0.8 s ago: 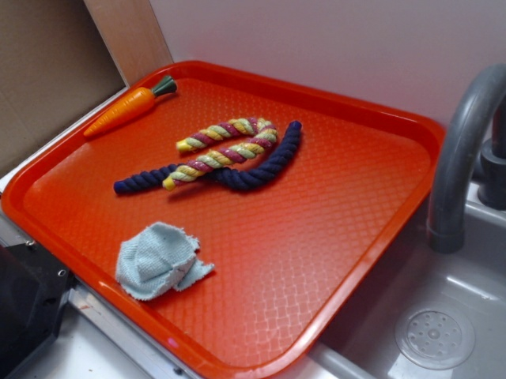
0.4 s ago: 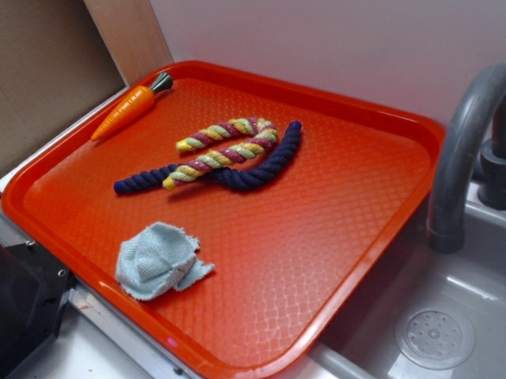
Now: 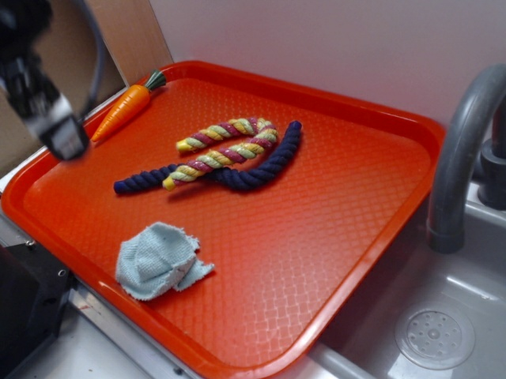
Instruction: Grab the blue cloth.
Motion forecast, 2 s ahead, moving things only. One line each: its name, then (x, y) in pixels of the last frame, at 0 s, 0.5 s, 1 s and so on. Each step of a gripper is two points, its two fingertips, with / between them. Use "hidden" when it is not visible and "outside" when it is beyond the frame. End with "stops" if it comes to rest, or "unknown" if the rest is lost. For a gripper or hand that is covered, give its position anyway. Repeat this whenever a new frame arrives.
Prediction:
light blue cloth: (160, 261) (158, 253) (151, 210) (143, 168) (138, 142)
black robot gripper: (73, 156)/(80, 144) (111, 283)/(114, 226) (115, 238)/(121, 198) (120, 193)/(128, 169) (123, 166)/(132, 152)

